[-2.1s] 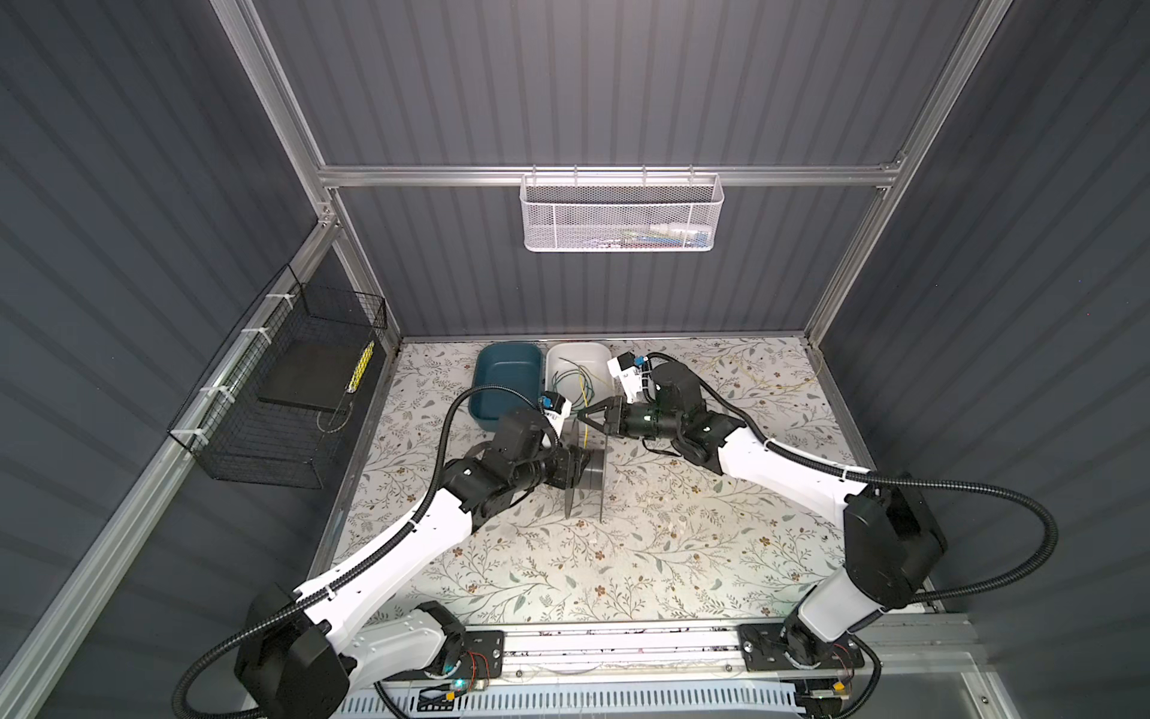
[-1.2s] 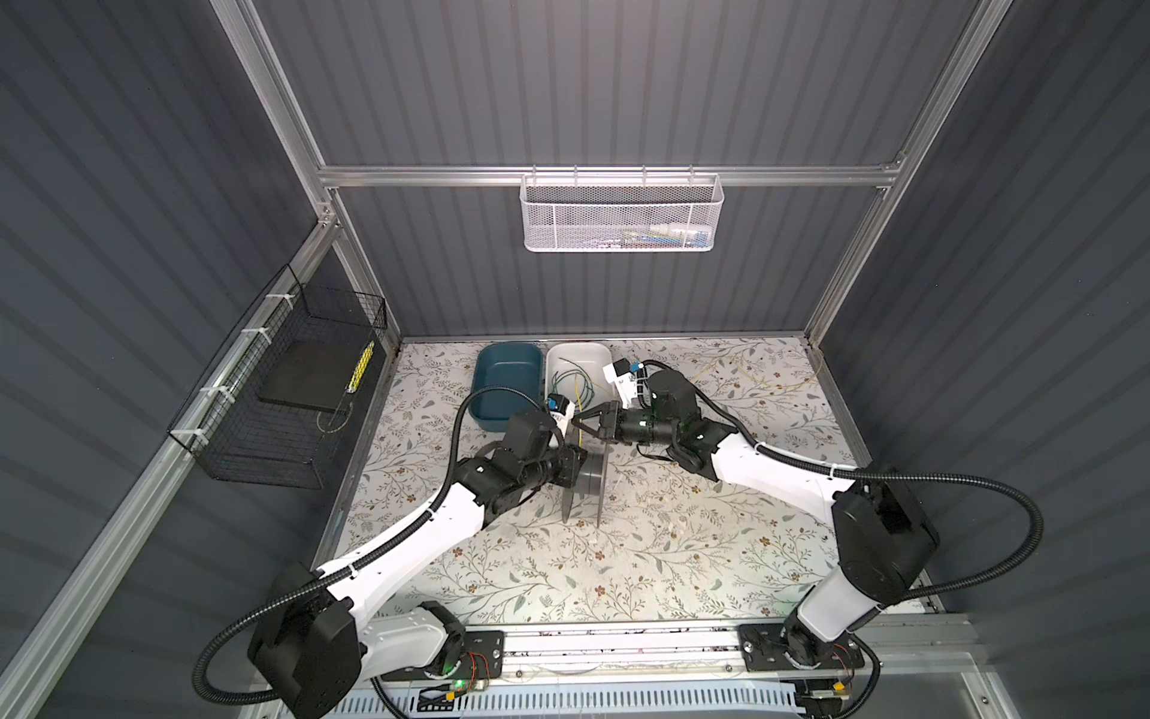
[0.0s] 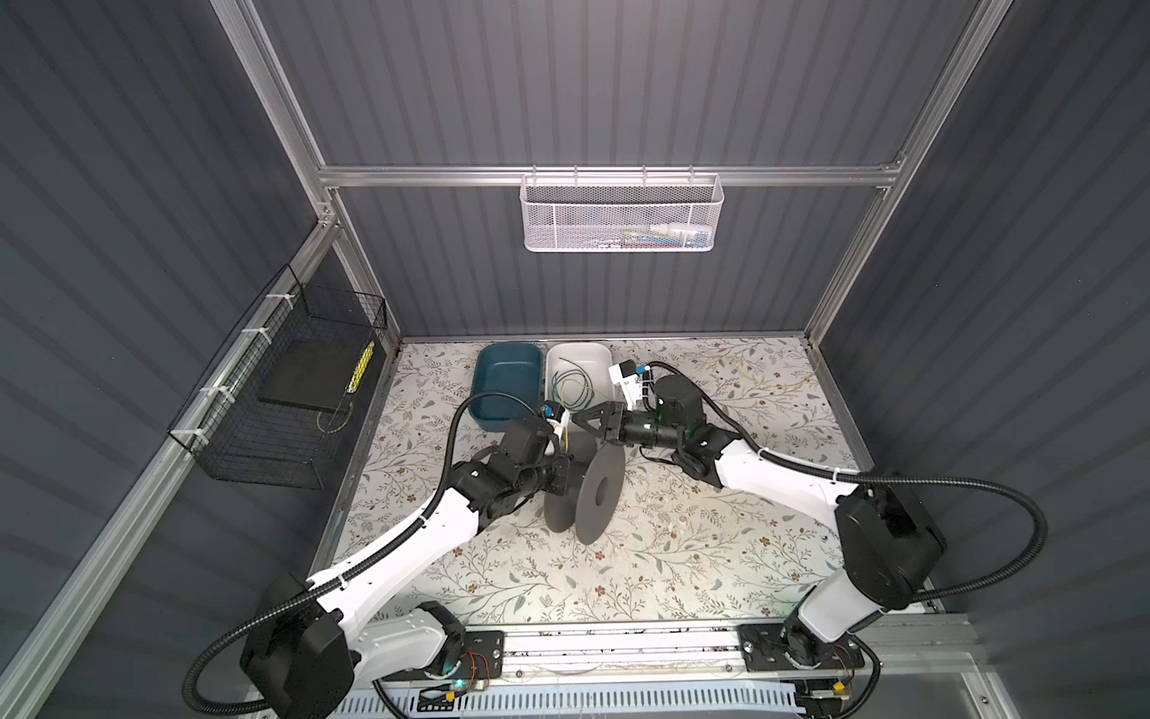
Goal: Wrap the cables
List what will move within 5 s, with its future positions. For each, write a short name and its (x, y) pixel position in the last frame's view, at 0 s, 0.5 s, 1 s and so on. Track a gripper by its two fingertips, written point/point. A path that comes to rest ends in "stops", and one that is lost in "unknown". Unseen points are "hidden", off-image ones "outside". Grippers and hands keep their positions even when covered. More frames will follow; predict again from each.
dark gray cable spool: (586, 485) (568, 494) (565, 496) (562, 499) (549, 496) (526, 479) (536, 405) (544, 339) (553, 326) (567, 353) (586, 391)
yellow cable: (579, 410) (643, 410) (656, 400) (668, 389) (682, 381) (679, 386) (697, 412) (672, 452) (693, 427) (739, 354) (769, 255)
robot's left gripper: (566, 460)/(569, 460) (550, 469)/(553, 469) (546, 471)/(549, 471) (545, 471)/(548, 472) (538, 464)/(540, 465) (505, 453)/(508, 454) (509, 375)/(513, 376) (517, 316)/(521, 316) (523, 293)/(527, 293) (544, 333)/(547, 334) (569, 381)/(572, 382)
robot's right gripper: (573, 417)/(579, 420) (679, 389)/(693, 403) (713, 358)/(722, 381) (706, 345)/(706, 354) (727, 330)/(727, 330) (760, 321)/(760, 321) (741, 375)/(741, 375) (702, 419)/(702, 419) (677, 442)/(677, 442) (675, 416)/(676, 416) (714, 296)/(714, 296)

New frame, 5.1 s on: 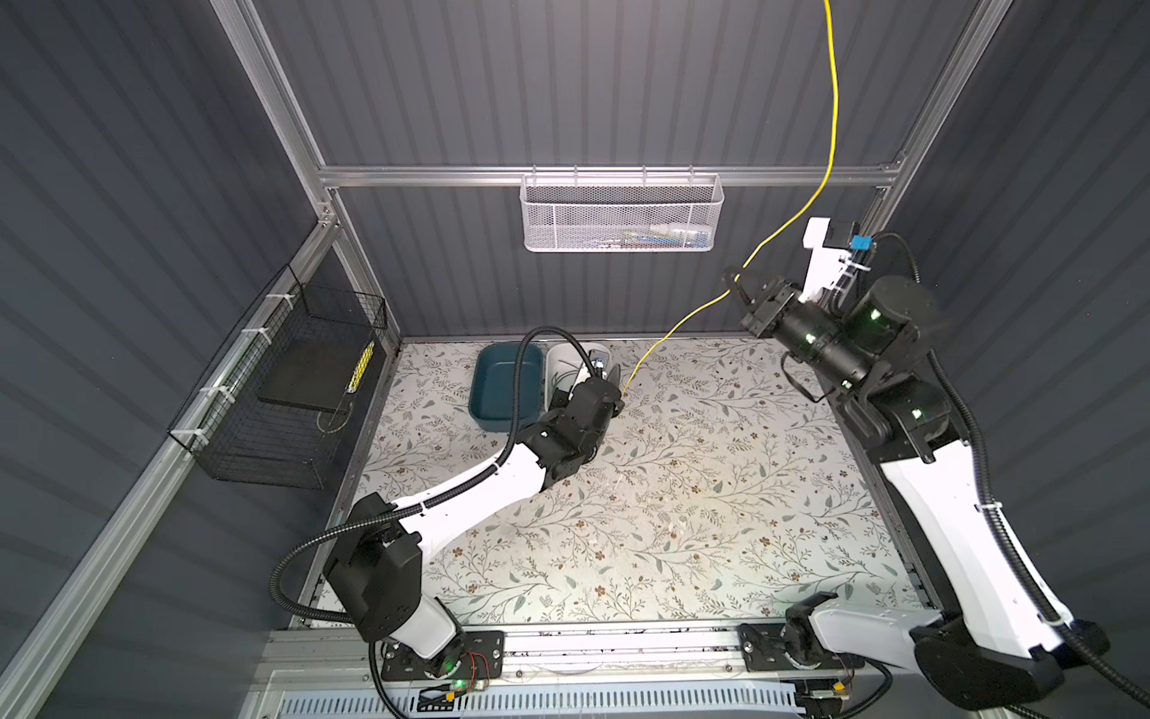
dark gray cable spool: (589, 399) (586, 433) (579, 473) (580, 494) (590, 501) (588, 509) (584, 513) (573, 512) (554, 501) (579, 434) (606, 329)
yellow cable: (774, 235) (769, 235) (756, 270) (713, 313) (707, 327) (710, 349) (732, 361) (728, 371) (718, 381) (708, 387) (683, 411)
robot's left gripper: (576, 387)/(579, 387) (572, 394)/(575, 395) (571, 450)/(574, 451) (575, 469)/(577, 471) (587, 473)/(589, 474) (585, 477)/(587, 478) (577, 482)/(579, 484) (566, 483)/(568, 485) (540, 475)/(543, 477) (559, 401)/(562, 403) (566, 298)/(570, 299)
robot's right gripper: (724, 273)/(724, 273) (744, 244)/(744, 244) (742, 269)/(742, 270) (717, 294)/(717, 294) (718, 290)/(718, 291) (739, 269)/(739, 270) (781, 271)/(782, 273) (805, 277)/(805, 277) (810, 289)/(810, 289) (767, 363)/(767, 363) (711, 404)/(711, 404)

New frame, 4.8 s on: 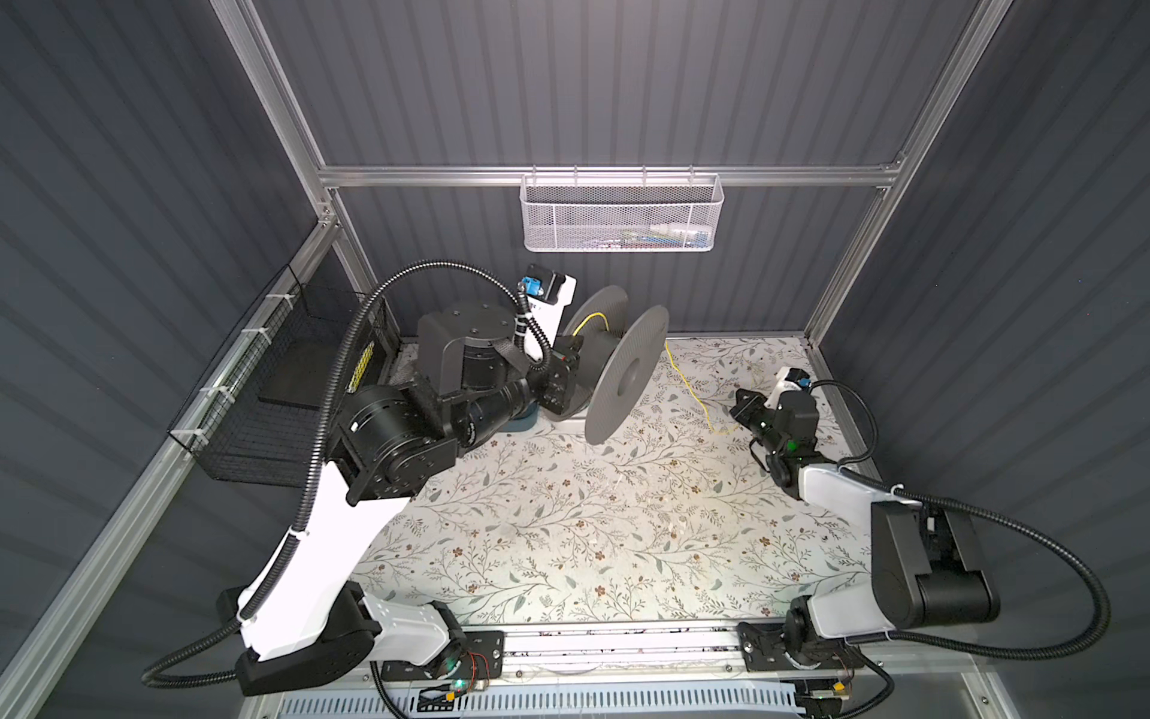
dark gray cable spool: (606, 363) (607, 279) (583, 288) (574, 326) (588, 385) (595, 443) (594, 489) (593, 503) (595, 500) (597, 493) (598, 484)
yellow cable: (697, 399) (661, 428) (663, 434) (714, 382) (739, 307) (709, 338) (707, 356) (715, 361) (718, 363) (719, 365) (708, 394)
robot's left gripper: (575, 337)/(579, 339) (575, 264)/(579, 264) (558, 272)/(562, 271) (552, 303)/(555, 303) (579, 365)/(582, 366) (571, 425)/(573, 426) (581, 465)/(584, 467) (579, 484)/(582, 485) (579, 484)/(582, 485) (579, 470)/(582, 471) (579, 456)/(581, 458)
robot's right gripper: (739, 388)/(739, 388) (681, 418)/(681, 418) (651, 449)/(651, 449) (668, 429)/(668, 429) (725, 291)/(725, 291) (712, 289)/(712, 289) (702, 338)/(702, 338) (719, 333)/(719, 334) (736, 329)/(736, 329) (745, 319)/(745, 319) (745, 351)/(745, 352)

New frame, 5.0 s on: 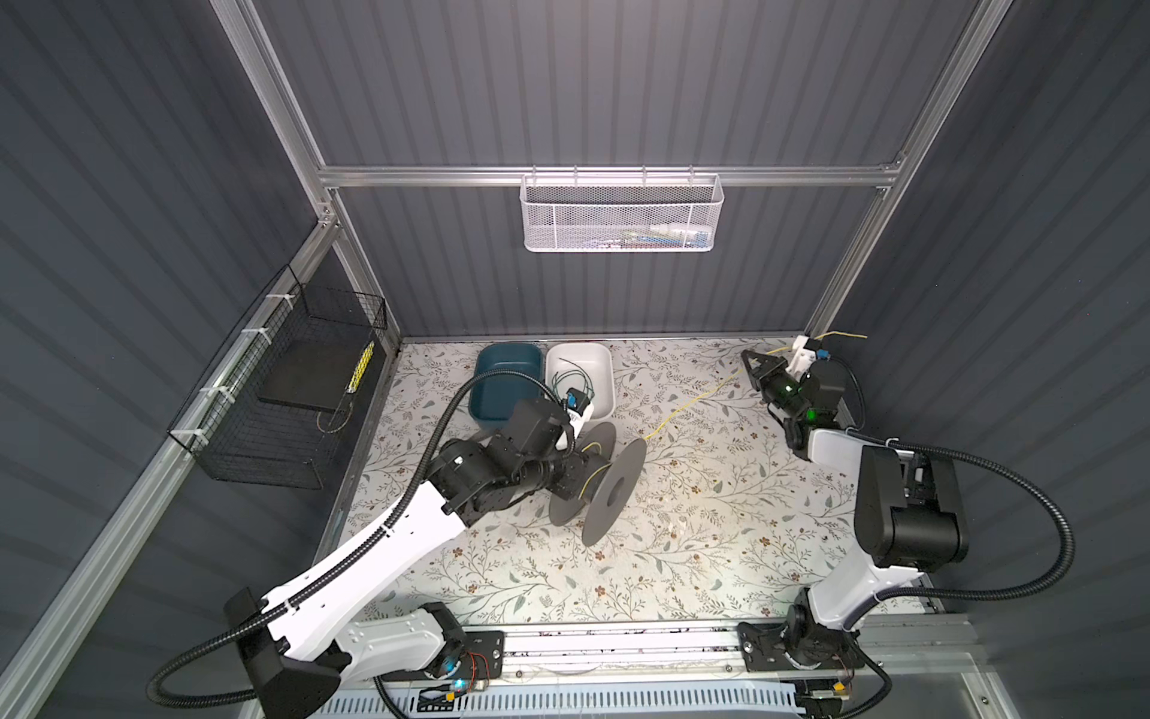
dark gray cable spool: (598, 484) (616, 406) (604, 327) (601, 356) (598, 385) (604, 437) (618, 460) stops
yellow cable: (708, 394) (692, 394) (652, 401) (648, 382) (643, 363) (652, 368) (650, 413) (650, 426) stops
robot's left gripper: (579, 456)/(581, 458) (589, 377)/(591, 378) (571, 313)/(575, 313) (555, 335)/(558, 335) (581, 359)/(584, 360) (592, 408)/(595, 409) (601, 450)/(604, 451) (598, 463)/(600, 464) stops
robot's right gripper: (745, 351)/(745, 351) (727, 390)/(727, 390) (671, 421)/(671, 421) (647, 411)/(647, 411) (621, 360)/(621, 360) (653, 340)/(653, 340) (659, 379)/(659, 379) (679, 372)/(679, 373) (685, 370)/(685, 371) stops

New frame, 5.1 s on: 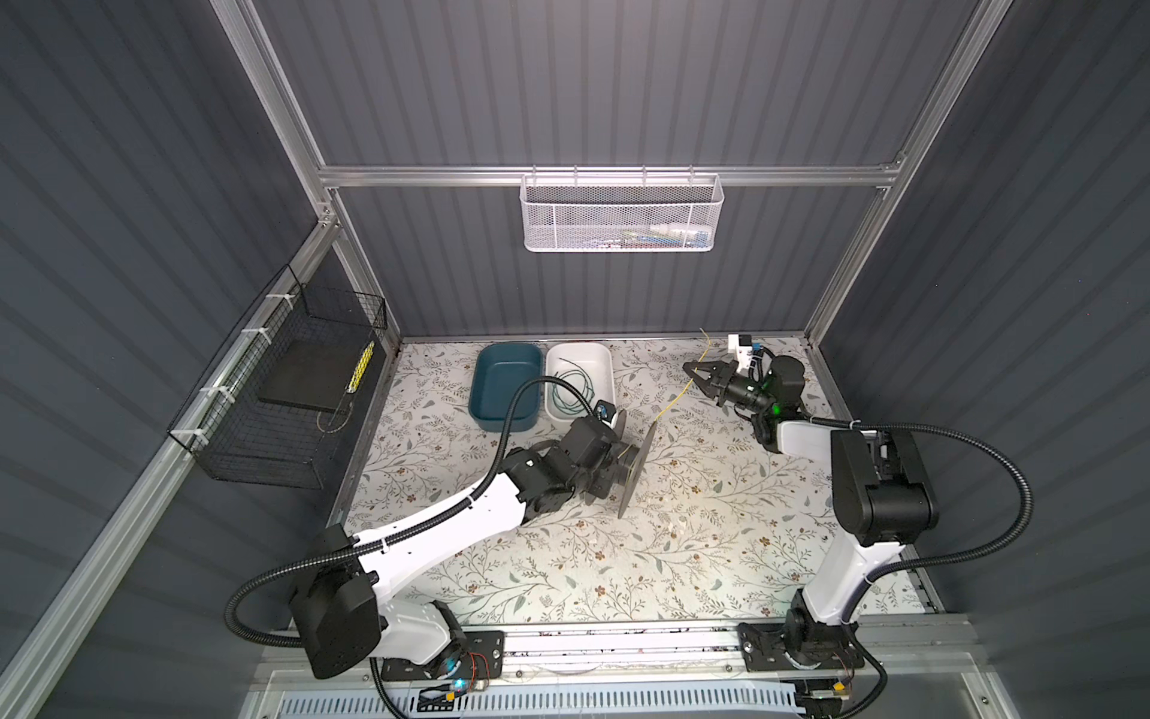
dark gray cable spool: (620, 464) (632, 458) (632, 473) (629, 484) (630, 470) (634, 431) (632, 386) (634, 372) (635, 387) (634, 409) (633, 430)
yellow cable: (650, 424) (643, 444) (641, 457) (639, 467) (637, 455) (638, 427) (643, 405) (644, 389) (641, 390) (639, 404) (638, 420)
robot's left gripper: (600, 462)/(603, 463) (612, 447)/(614, 448) (609, 457)/(612, 458) (607, 467)/(609, 468) (603, 460)/(606, 461) (610, 402)/(612, 402) (598, 361)/(600, 360) (602, 344)/(605, 343) (614, 364)/(617, 365) (611, 391)/(614, 392) (623, 405)/(625, 406)
robot's right gripper: (687, 365)/(687, 365) (693, 389)/(693, 389) (704, 372)/(704, 374) (706, 375)/(705, 377) (705, 376)/(705, 376) (690, 427)/(690, 427) (679, 423)/(679, 423) (663, 410)/(663, 410) (637, 397)/(637, 397) (628, 413)/(628, 413) (634, 410)/(635, 410)

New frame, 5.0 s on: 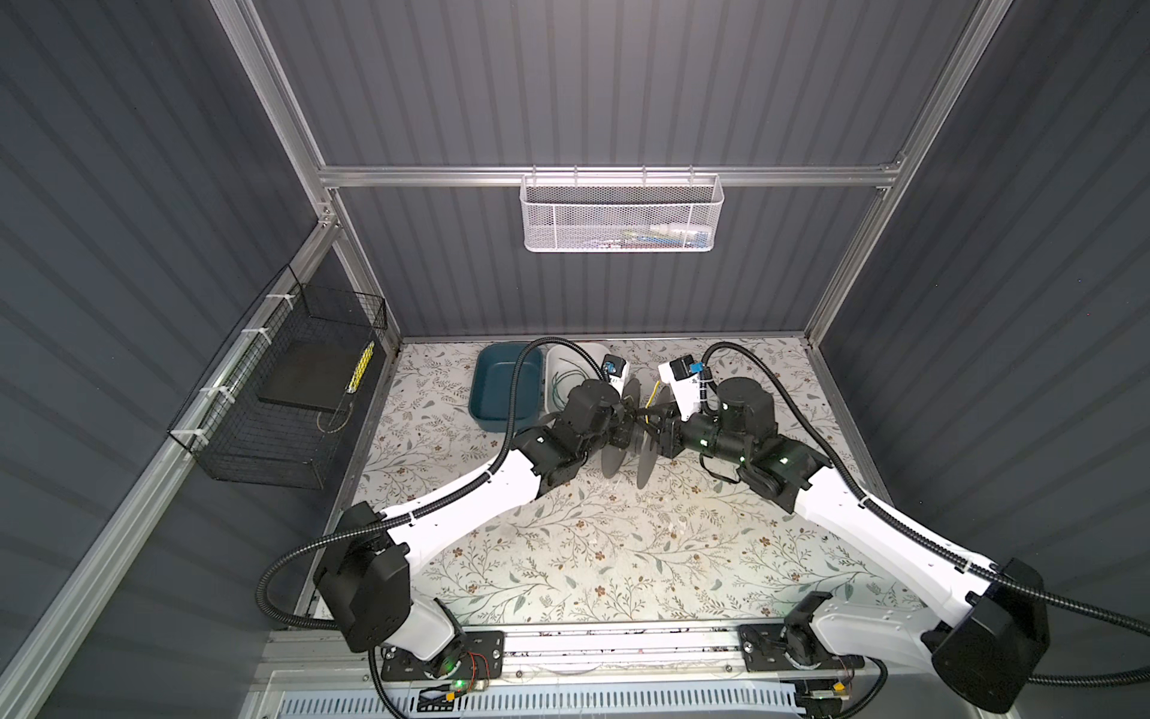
dark gray cable spool: (632, 431) (624, 446) (620, 442) (619, 448) (616, 450) (618, 451) (621, 457) (618, 461) (616, 481) (637, 492) (627, 485)
yellow cable: (638, 421) (632, 433) (629, 435) (625, 443) (622, 448) (622, 451) (625, 457) (621, 461) (620, 481) (639, 492) (629, 485)
robot's left gripper: (623, 405)/(626, 406) (617, 417)/(620, 418) (618, 419)/(620, 421) (622, 432)/(624, 434) (631, 454)/(633, 456) (639, 462)/(640, 464) (646, 466)/(647, 468) (645, 467)/(646, 469) (643, 489)/(644, 491) (660, 505)/(660, 507) (641, 498)/(649, 534)
robot's right gripper: (635, 409)/(636, 409) (640, 399)/(641, 399) (645, 393)/(645, 393) (643, 404)/(643, 404) (641, 423)/(641, 423) (639, 431)/(639, 431) (646, 436)/(646, 437) (642, 439)/(642, 439) (644, 460)/(645, 461) (680, 426)/(686, 434) (708, 402)/(718, 413)

